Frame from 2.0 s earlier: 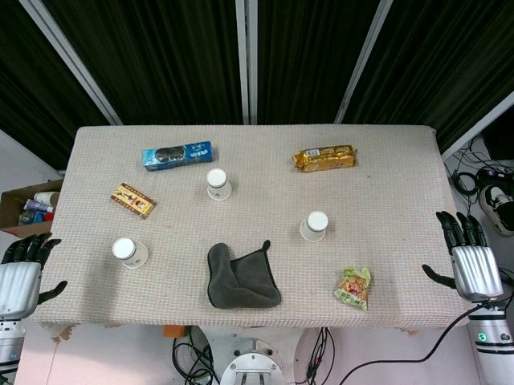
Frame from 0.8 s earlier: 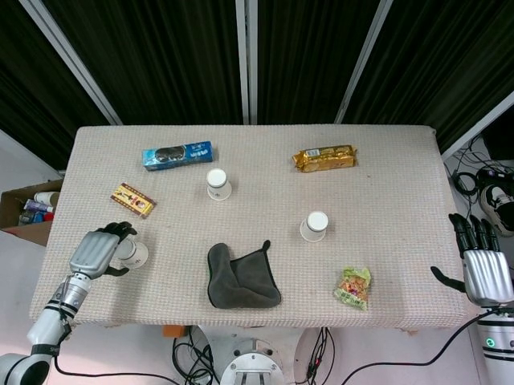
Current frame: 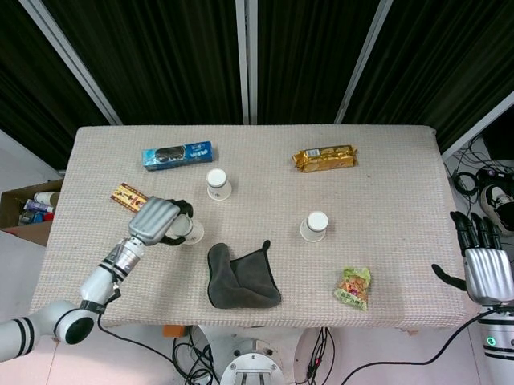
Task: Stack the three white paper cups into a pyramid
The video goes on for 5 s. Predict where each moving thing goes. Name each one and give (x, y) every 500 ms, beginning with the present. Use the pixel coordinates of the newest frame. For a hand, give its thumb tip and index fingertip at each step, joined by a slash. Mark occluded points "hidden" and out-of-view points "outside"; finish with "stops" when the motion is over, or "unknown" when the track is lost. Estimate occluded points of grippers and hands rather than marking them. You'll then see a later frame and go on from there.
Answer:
white paper cup: (188, 229) (205, 227) (213, 226) (213, 226) (213, 226) (213, 226) (213, 226) (213, 228) stops
white paper cup: (218, 184) (218, 184) (218, 184) (218, 184) (218, 184) (219, 184) (219, 184) (225, 190) (245, 214) (247, 221) (236, 227)
left robot hand: (183, 239)/(191, 214) (200, 238)/(212, 210) (202, 235)/(216, 200) (151, 246)/(157, 208) (125, 258)/(127, 219) (111, 265)/(109, 227) (107, 267)/(103, 230) (107, 268)/(105, 230) (112, 269)/(112, 232) stops
right robot hand: (433, 265)/(451, 213) (426, 264)/(441, 211) (403, 251)/(408, 197) (312, 216)/(293, 167) (253, 195)/(223, 155) (228, 193)/(205, 168) (224, 192)/(203, 172) (231, 198)/(210, 178) (252, 221)/(230, 202) (254, 229)/(232, 211) (243, 234)/(222, 217)

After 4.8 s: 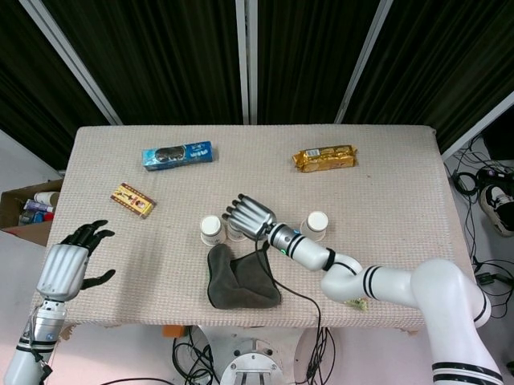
white paper cup: (314, 227) (314, 227) (314, 227) (314, 227) (314, 227) (296, 219) (260, 211) (219, 218) stops
right robot hand: (244, 233)/(223, 217) (242, 235)/(220, 219) (251, 234)/(219, 208) (298, 233)/(272, 197) (325, 234)/(305, 201) (305, 227)/(286, 201) (269, 219)/(250, 197) (227, 226)/(203, 205) (223, 227)/(199, 206) (224, 225)/(198, 204) (228, 226)/(200, 204)

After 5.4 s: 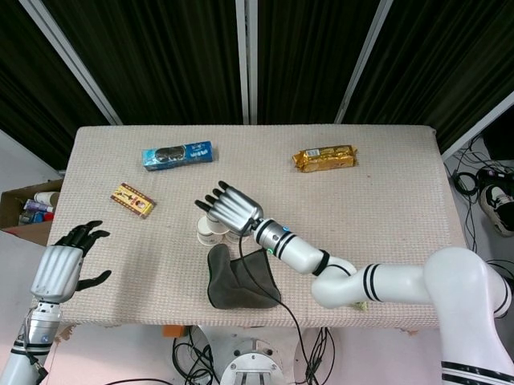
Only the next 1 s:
left robot hand: (110, 272)/(109, 233) (99, 268)/(97, 230) (67, 271)/(63, 233)
right robot hand: (230, 227)/(196, 202) (269, 205)/(239, 168) (417, 234)/(424, 186)

